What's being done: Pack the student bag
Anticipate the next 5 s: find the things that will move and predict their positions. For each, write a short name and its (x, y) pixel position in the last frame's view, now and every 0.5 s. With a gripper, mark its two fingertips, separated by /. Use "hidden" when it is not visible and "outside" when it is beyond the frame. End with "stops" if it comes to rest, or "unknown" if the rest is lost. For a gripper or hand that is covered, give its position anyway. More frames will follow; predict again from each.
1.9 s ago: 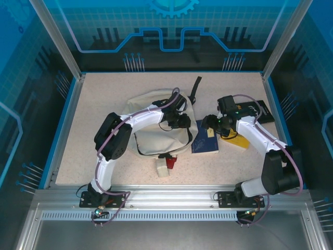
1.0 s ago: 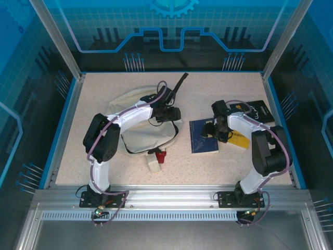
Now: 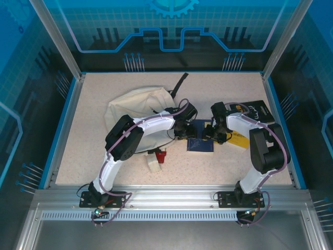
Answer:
dark blue book: (200, 135) (199, 136) (199, 130) (195, 118) (184, 112) (179, 108) (173, 96) (171, 95) (172, 99) (190, 106) (206, 115)
robot's left gripper: (186, 139)/(194, 138) (186, 139)/(190, 139) (185, 138)/(191, 138) (171, 110)/(182, 103) (172, 115)/(181, 107) (174, 107)/(175, 106) (166, 96)/(167, 94) (164, 95)/(165, 93) (162, 100)/(163, 96) (149, 121)/(160, 115) (157, 137)/(168, 141)
robot's right gripper: (205, 139)/(213, 142) (205, 138)/(209, 139) (204, 134)/(204, 134) (202, 121)/(202, 121) (192, 115)/(192, 115) (193, 112)/(198, 116) (185, 115)/(190, 125) (172, 105)/(175, 117) (178, 105)/(178, 108) (197, 112)/(198, 113) (212, 120)/(213, 121)

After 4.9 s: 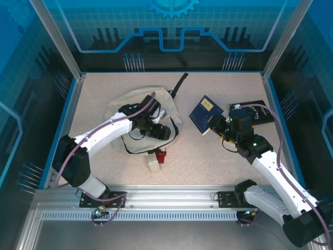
cream backpack: (143, 122) (143, 122) (143, 122) (145, 122) (148, 121) (150, 120) stops
dark blue book: (206, 115) (208, 118) (207, 119) (207, 120) (187, 124) (175, 127) hidden hidden hidden hidden hidden
robot's left gripper: (154, 134)/(167, 137) (161, 138)/(170, 143) (164, 138)/(167, 140) (164, 130)/(165, 130) (167, 106)/(167, 106) (168, 100)/(168, 100) (164, 96)/(165, 96) (163, 94)/(164, 94) (161, 99)/(161, 99) (148, 113)/(159, 114) (143, 115)/(159, 112)
robot's right gripper: (211, 120)/(212, 121) (212, 122)/(213, 123) (212, 123)/(213, 124) (212, 124)/(213, 125) (198, 127)/(199, 128) (174, 125)/(175, 125) (159, 115)/(160, 116) (156, 117)/(161, 123) (171, 115)/(180, 123) (216, 117)/(229, 126) (218, 123)/(232, 128)

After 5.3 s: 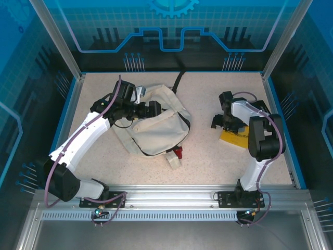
black book: (251, 114) (246, 117) (245, 117) (244, 117) (244, 117) (244, 116) (243, 114) (235, 110) (219, 106) (214, 103) (212, 102)
yellow book: (238, 130) (230, 132) stops
robot's left gripper: (143, 114)/(160, 111) (144, 114)/(160, 110) (149, 114)/(164, 110) (150, 115)/(165, 111) (151, 116)/(166, 111) (151, 116)/(166, 111) (152, 116)/(166, 110) (167, 120)/(177, 110) (194, 125)/(199, 110) (194, 124)/(198, 107) (194, 120)/(195, 106)
robot's right gripper: (216, 129)/(230, 133) (201, 134)/(214, 136) (217, 128)/(231, 134) (246, 120)/(252, 132) (249, 119)/(252, 129) (249, 119)/(251, 127) (252, 118)/(252, 121) (244, 111)/(245, 113) (226, 105)/(226, 107) (222, 103)/(222, 105) (222, 101)/(221, 103)

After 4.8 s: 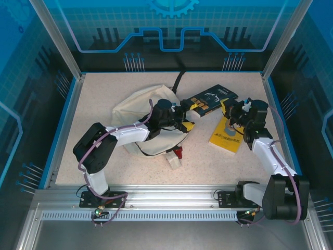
black book: (211, 101) (212, 103) (195, 107) (190, 106) (186, 104) (182, 103) (186, 107) (201, 116) (207, 118) (210, 120) (210, 122)
robot's left gripper: (194, 123)/(197, 107) (193, 112)/(193, 106) (182, 107)/(182, 104) (174, 104)/(175, 103) (169, 99)/(169, 97) (163, 97)/(163, 95) (155, 109)/(161, 98) (152, 119)/(165, 115) (168, 139)/(179, 145) (169, 136)/(180, 145) (171, 136)/(175, 140)
robot's right gripper: (222, 101)/(222, 103) (221, 102)/(221, 103) (214, 107)/(219, 121) (204, 108)/(211, 119) (190, 106)/(193, 114) (192, 104)/(193, 109) (197, 108)/(197, 110) (212, 115)/(213, 118) (221, 118)/(222, 121) (222, 120)/(223, 123) (222, 121)/(223, 124)

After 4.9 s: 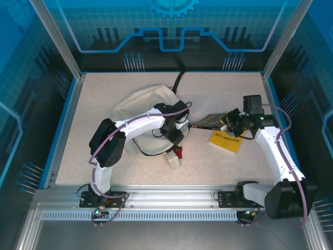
black book: (210, 122) (211, 122) (219, 122) (188, 125) (176, 118) (161, 114) (156, 116) (155, 115) stops
robot's left gripper: (170, 136)/(176, 142) (172, 135)/(173, 136) (169, 121)/(170, 121) (172, 104)/(172, 104) (172, 103)/(172, 103) (170, 101)/(171, 101) (167, 101)/(168, 101) (168, 101)/(168, 101) (167, 102)/(168, 102) (158, 107)/(158, 107) (150, 111)/(159, 114)
robot's right gripper: (222, 121)/(223, 124) (223, 122)/(224, 124) (226, 122)/(227, 124) (196, 127)/(198, 129) (183, 117)/(185, 118) (168, 117)/(170, 118) (164, 122)/(170, 128) (164, 128)/(167, 131) (157, 122)/(162, 127) (181, 117)/(191, 123) (211, 125)/(223, 131)

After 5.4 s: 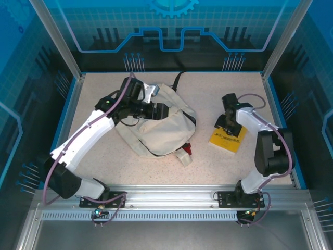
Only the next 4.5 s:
yellow book: (229, 132) (229, 132) (228, 133) (220, 134) (212, 136) (209, 137) (208, 137) (208, 135) (219, 132) (204, 121)
robot's left gripper: (158, 112)/(169, 113) (185, 123)/(195, 123) (197, 129)/(206, 129) (201, 134)/(209, 134) (196, 138)/(203, 138) (193, 139)/(202, 139) (193, 139)/(199, 140) (193, 139)/(199, 139) (194, 130)/(204, 130) (174, 118)/(186, 112)
robot's right gripper: (220, 128)/(232, 133) (233, 134)/(244, 140) (231, 136)/(240, 140) (214, 140)/(223, 142) (216, 140)/(224, 143) (214, 141)/(222, 144) (215, 142)/(221, 144) (218, 136)/(218, 136) (226, 128)/(226, 128) (215, 117)/(215, 117)

